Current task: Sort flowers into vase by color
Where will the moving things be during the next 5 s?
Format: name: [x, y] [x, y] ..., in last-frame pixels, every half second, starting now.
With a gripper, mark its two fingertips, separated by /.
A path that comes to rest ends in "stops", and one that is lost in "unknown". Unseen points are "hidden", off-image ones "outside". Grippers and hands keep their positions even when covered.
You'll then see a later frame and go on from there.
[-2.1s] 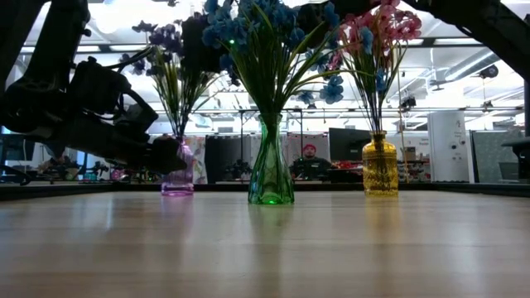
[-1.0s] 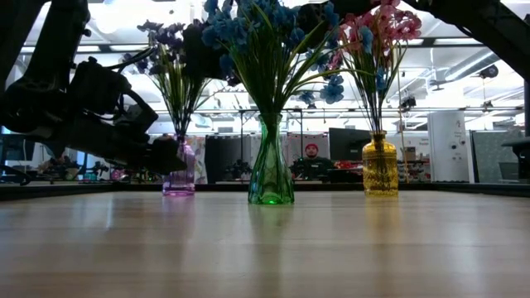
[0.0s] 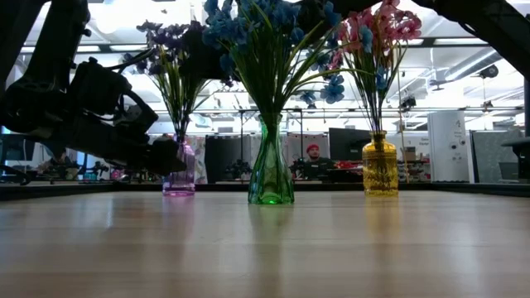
purple glass vase: [178, 166] [182, 166] [186, 166] [192, 166] [193, 166] [194, 166] [201, 166] stops
bunch of purple flowers: [177, 81] [181, 81] [184, 82] [190, 82] [190, 82] [191, 82] [196, 84] stops
purple flower stem: [202, 95] [204, 96] [207, 96] [210, 96] [211, 96] [212, 96] [217, 92] [221, 90] [222, 89] [221, 87] [219, 85]
robot's left gripper: [166, 163]/[184, 167] [166, 163]/[184, 167] [161, 164]/[180, 167] [158, 161]/[177, 163] [159, 158]/[178, 159] [159, 158]/[178, 159] [159, 158]/[177, 160] [159, 158]/[178, 160] [160, 157]/[178, 159] [163, 156]/[180, 157] [164, 148]/[182, 149]
robot's right gripper: [180, 76]/[193, 80] [181, 65]/[198, 71] [182, 58]/[199, 65] [184, 47]/[201, 57] [183, 46]/[201, 58] [176, 43]/[196, 55] [183, 23]/[201, 37] [183, 15]/[201, 29] outside/[197, 6] outside outside

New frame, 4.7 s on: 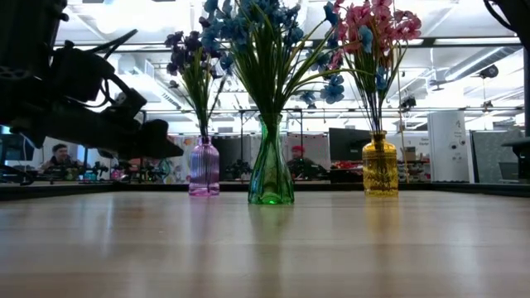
purple flower stem: [221, 86] [218, 84] [218, 80] [217, 75] [217, 70] [217, 65] [217, 56] [216, 46] [209, 34] [203, 22] [199, 15]
robot's left gripper: [164, 153]/[181, 153] [164, 144]/[181, 145] [178, 124]/[193, 126] [187, 50]/[205, 53] [207, 24]/[224, 34] [211, 27]/[228, 38] [217, 33]/[225, 38] [221, 41]/[221, 41] [212, 49]/[212, 49] [203, 37]/[203, 37] [201, 15]/[201, 15]

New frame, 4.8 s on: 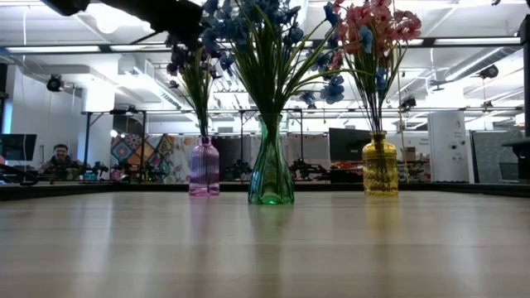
purple flower stem: [199, 15] hidden hidden hidden [155, 2] [166, 4] [184, 5] [191, 4] [199, 5] [207, 7] [215, 15]
robot's left gripper: [203, 32]/[203, 32] outside outside outside outside outside outside outside [185, 0]/outside [161, 42]/[168, 38] [152, 57]/[158, 57]

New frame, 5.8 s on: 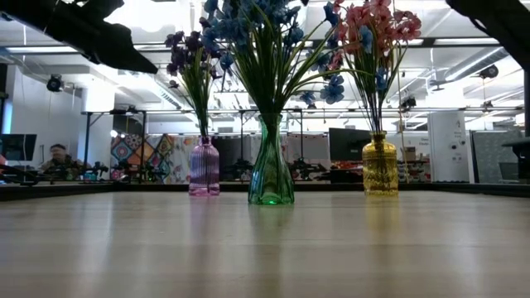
purple flower stem: [227, 29] [222, 40] [219, 48] [222, 48] [224, 47] [224, 47] [224, 47] [224, 47] [224, 47] [224, 49] [221, 53]
robot's left gripper: [148, 67]/[156, 70] [160, 75]/[167, 73] [170, 99]/[178, 97] [184, 125]/[195, 123] [187, 145]/[200, 144] [181, 147]/[202, 147] [187, 154]/[212, 155] [191, 163]/[215, 164] [195, 166]/[219, 167] [198, 164]/[221, 164] [199, 164]/[218, 165]
robot's right gripper: [223, 24]/[224, 24] [216, 40]/[216, 40] [212, 51]/[212, 51] [218, 48]/[218, 48] [218, 49]/[218, 50] [218, 50]/[218, 50] [218, 51]/[218, 51] [218, 51]/[218, 51] [217, 53]/[217, 53] stops

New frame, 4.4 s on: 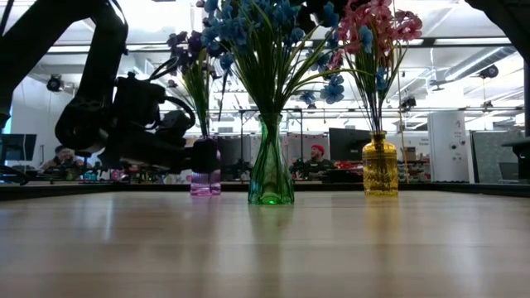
purple flower stem: [224, 48] [222, 52] [219, 57] [217, 59] [215, 61] [215, 62] [211, 66] [208, 63] [204, 61] [203, 59] [202, 55]
robot's right gripper: [217, 53]/[217, 53] [215, 56]/[215, 57] [214, 52]/[214, 53] [210, 61]/[211, 62] [207, 63]/[207, 63] [206, 63]/[206, 64] [204, 70]/[204, 71] [203, 72]/[204, 72] [201, 79]/[201, 79] [202, 81]/[203, 82] [197, 77]/[208, 83]

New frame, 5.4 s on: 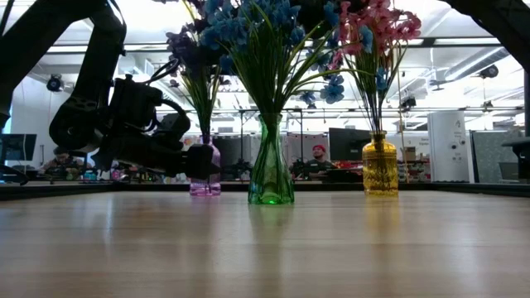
purple flower stem: [202, 51] [202, 55] [201, 69] [203, 76] [202, 74] [201, 72] [200, 71] [201, 72] [201, 74] [201, 79] [200, 85]
robot's right gripper: [198, 69]/[210, 76] [202, 71]/[207, 74] [202, 84]/[202, 84] [207, 91]/[208, 91] [206, 92]/[207, 92] [201, 90]/[206, 91] [201, 79]/[211, 83] [206, 82]/[207, 82] [205, 81]/[205, 81] [204, 91]/[204, 91] [202, 102]/[202, 103]

